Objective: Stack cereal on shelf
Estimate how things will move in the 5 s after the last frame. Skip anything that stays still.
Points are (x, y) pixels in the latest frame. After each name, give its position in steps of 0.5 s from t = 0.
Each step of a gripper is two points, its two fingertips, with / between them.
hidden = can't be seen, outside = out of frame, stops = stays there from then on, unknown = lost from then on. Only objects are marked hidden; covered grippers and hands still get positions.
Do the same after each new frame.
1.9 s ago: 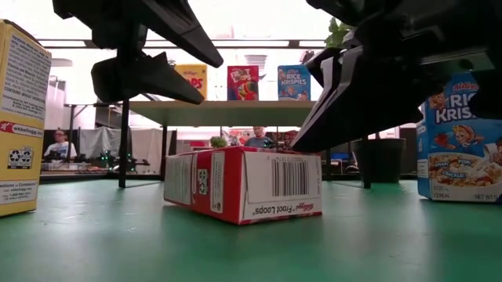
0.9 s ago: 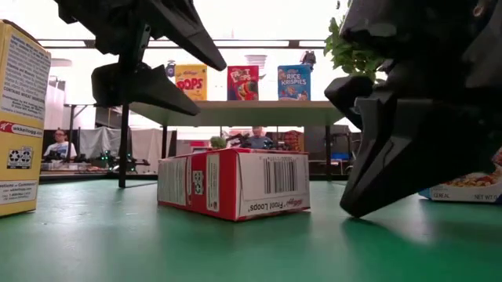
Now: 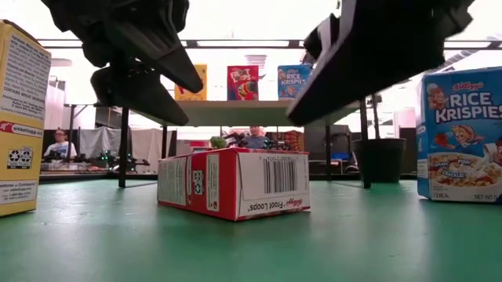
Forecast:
red Froot Loops cereal box: (233, 183) (236, 184) (238, 185) (241, 186) (246, 185) (252, 185) (230, 184) (223, 183) (220, 183) (222, 183) (225, 182)
robot's left gripper: (183, 120)/(194, 89) (184, 120)/(196, 90) (189, 115)/(206, 79) (190, 114)/(206, 79) (196, 108)/(206, 76) (203, 100)/(215, 64) (204, 99)/(215, 64) (203, 100)/(215, 65) (205, 99)/(217, 64) (206, 98)/(220, 63) (206, 101)/(216, 68)
robot's right gripper: (293, 119)/(293, 119) (279, 154)/(278, 154) (296, 183)/(296, 183) (306, 197)/(306, 197) (293, 117)/(293, 117) (318, 160)/(318, 160) (300, 174)/(300, 174) (282, 127)/(282, 127) (287, 176)/(287, 176) (319, 198)/(319, 198) (328, 194)/(328, 194)

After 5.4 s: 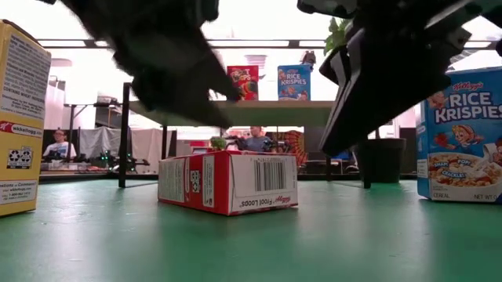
red Froot Loops cereal box: (227, 182) (227, 182) (227, 182) (236, 162) (247, 137) (228, 146) (171, 189) (171, 189) (179, 188) (198, 186) (206, 185)
robot's left gripper: (227, 122)/(235, 94) (209, 109)/(202, 101) (186, 97)/(175, 89) (189, 98)/(185, 92) (197, 80)/(211, 69) (211, 74)/(224, 50) (196, 83)/(197, 55) (177, 119)/(164, 106) (174, 141)/(173, 141) (193, 146)/(193, 146) (156, 138)/(156, 138)
robot's right gripper: (325, 151)/(325, 151) (289, 131)/(289, 131) (275, 126)/(275, 126) (294, 161)/(294, 161) (319, 185)/(319, 185) (310, 175)/(310, 175) (306, 167)/(306, 167) (300, 145)/(300, 145) (316, 120)/(316, 120) (327, 110)/(327, 110) (333, 103)/(333, 103)

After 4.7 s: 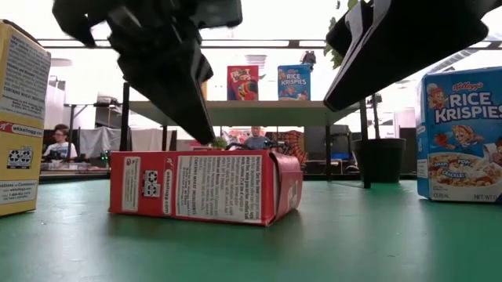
red Froot Loops cereal box: (206, 186) (207, 185) (207, 185) (207, 184) (193, 183) (187, 183) (187, 183) (187, 183) (186, 183) (179, 182) (174, 181)
robot's left gripper: (204, 137)/(204, 137) (143, 149)/(143, 149) (158, 122)/(158, 122) (169, 140)/(169, 140) (152, 154)/(152, 154) (165, 107)/(165, 107) (153, 71)/(153, 71) (143, 122)/(143, 122) (143, 140)/(143, 140) (131, 158)/(131, 158) (141, 134)/(141, 134)
robot's right gripper: (332, 103)/(332, 104) (330, 101)/(330, 101) (326, 97)/(326, 97) (317, 92)/(317, 92) (316, 92)/(316, 92) (320, 98)/(320, 98) (325, 71)/(325, 71) (312, 76)/(312, 76) (309, 76)/(309, 76) (306, 77)/(306, 77) (293, 86)/(293, 86)

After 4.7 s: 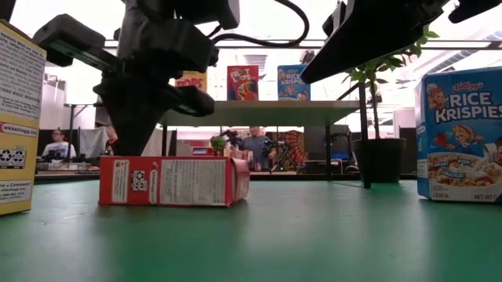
red Froot Loops cereal box: (174, 181) (174, 181) (173, 181) (173, 181) (170, 175) (162, 161) (156, 153) (156, 172) (155, 180) (149, 181) (145, 181)
robot's left gripper: (130, 156)/(130, 156) (148, 128)/(148, 128) (148, 110)/(148, 110) (132, 130)/(132, 130) (134, 145)/(134, 145) (137, 162)/(137, 162) (120, 165)/(120, 165) (109, 161)/(109, 161) (130, 135)/(130, 135) (117, 164)/(117, 164) (107, 178)/(107, 178)
robot's right gripper: (304, 77)/(304, 77) (281, 101)/(281, 101) (254, 110)/(254, 110) (263, 140)/(263, 140) (254, 193)/(254, 193) (236, 195)/(236, 195) (206, 114)/(206, 114) (184, 91)/(184, 91) (230, 146)/(230, 146) (220, 169)/(220, 169) (203, 147)/(203, 147)

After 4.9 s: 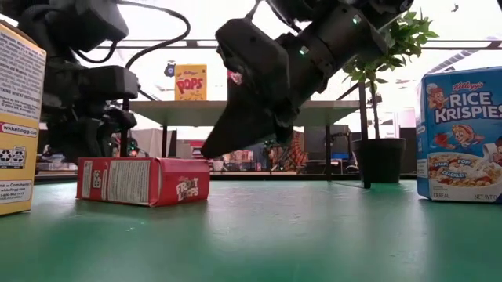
red Froot Loops cereal box: (144, 181) (151, 181) (151, 181) (147, 180) (145, 180) (145, 180) (144, 172) (129, 179) (129, 179) (133, 179) (126, 161)
robot's left gripper: (105, 180)/(105, 180) (133, 146)/(133, 146) (138, 148)/(138, 148) (125, 158)/(125, 158) (113, 138)/(113, 138) (115, 154)/(115, 154) (116, 159)/(116, 159) (100, 145)/(100, 145) (94, 149)/(94, 149) (99, 161)/(99, 161) (100, 166)/(100, 166)
robot's right gripper: (206, 151)/(206, 151) (211, 134)/(211, 134) (246, 162)/(246, 162) (237, 163)/(237, 163) (208, 168)/(208, 168) (202, 190)/(202, 190) (182, 160)/(182, 160) (177, 152)/(177, 152) (184, 164)/(184, 164) (189, 170)/(189, 170) (188, 165)/(188, 165)

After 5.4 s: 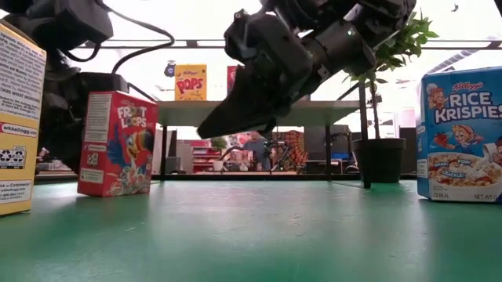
red Froot Loops cereal box: (118, 143) (117, 143) (116, 143) (115, 143) (115, 143) (115, 143) (115, 143) (115, 143) (117, 143) (129, 122) (144, 93)
robot's left gripper: (89, 179)/(89, 179) (88, 176)/(88, 176) (85, 141)/(85, 141) (113, 65)/(113, 65) (133, 39)/(133, 39) (105, 52)/(121, 44) (112, 75)/(138, 69) (114, 93)/(138, 93) (117, 110)/(139, 109) (121, 107)/(135, 106) (157, 8)/outside
robot's right gripper: (200, 130)/(200, 130) (191, 111)/(191, 111) (185, 100)/(185, 100) (188, 103)/(188, 103) (204, 66)/(204, 66) (239, 15)/(239, 15) (262, 2)/(262, 2) (262, 1)/(262, 1) outside (262, 0)/(262, 0) (270, 11)/(270, 11)

